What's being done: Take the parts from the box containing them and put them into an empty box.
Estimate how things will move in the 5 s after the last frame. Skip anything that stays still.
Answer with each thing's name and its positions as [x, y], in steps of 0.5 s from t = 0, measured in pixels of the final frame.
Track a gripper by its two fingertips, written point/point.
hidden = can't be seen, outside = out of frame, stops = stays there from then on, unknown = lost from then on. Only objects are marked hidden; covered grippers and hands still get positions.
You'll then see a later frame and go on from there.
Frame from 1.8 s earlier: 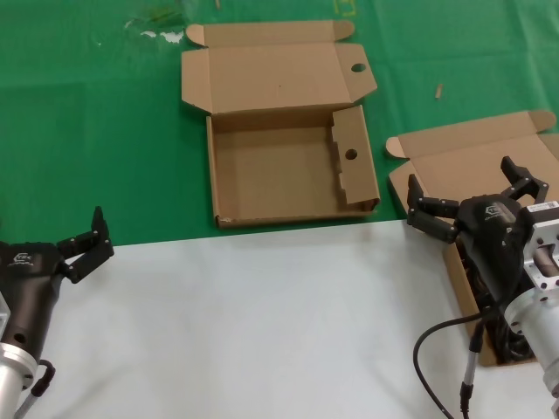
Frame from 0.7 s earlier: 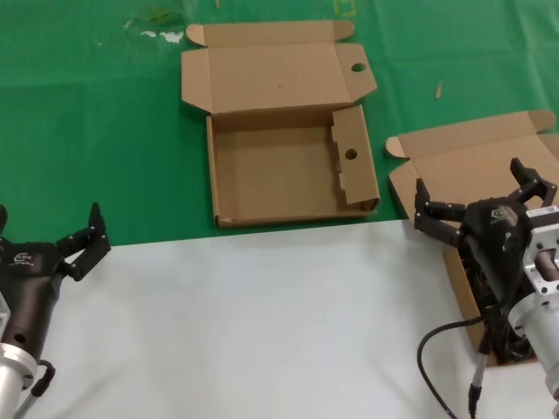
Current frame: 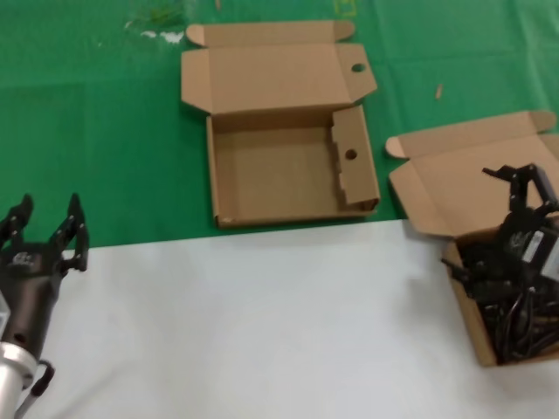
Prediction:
bundled black power cord: [522, 300] [522, 300] [522, 300] [522, 300] [523, 301] [521, 299] [517, 286] [422, 214] [328, 141] [285, 156] [277, 161]
robot's left gripper: [23, 198]/[74, 198] [40, 195]/[59, 195] [47, 195]/[53, 194] stops
robot's right gripper: [442, 263]/[483, 177] [516, 304]/[487, 215] outside/[509, 239] outside/[511, 267] [551, 331]/[510, 281] [535, 316]/[513, 290] [523, 296]/[514, 284] [444, 183]/[437, 171] [340, 146]/[335, 134] [294, 162]/[289, 151] [278, 166]/[270, 146]

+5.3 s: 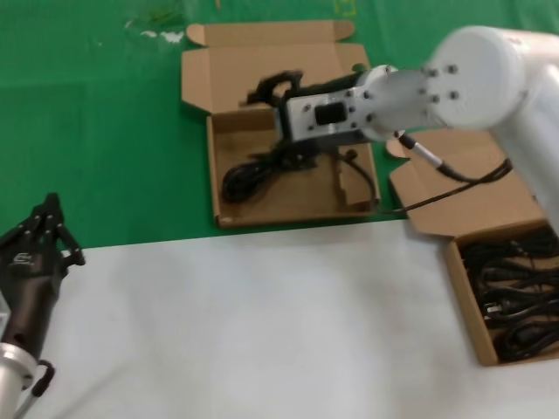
robot's left gripper: [47, 195]/[53, 194] [47, 195]/[53, 194] [42, 195]/[57, 195] [30, 197]/[68, 196] [9, 203]/[85, 202] outside/[93, 206] stops
robot's right gripper: [254, 151]/[248, 117] [256, 162]/[276, 93] [256, 173]/[292, 84] [264, 165]/[319, 82] [291, 157]/[362, 90] [333, 157]/[415, 109] [385, 170]/[473, 143] [414, 182]/[503, 166] stops

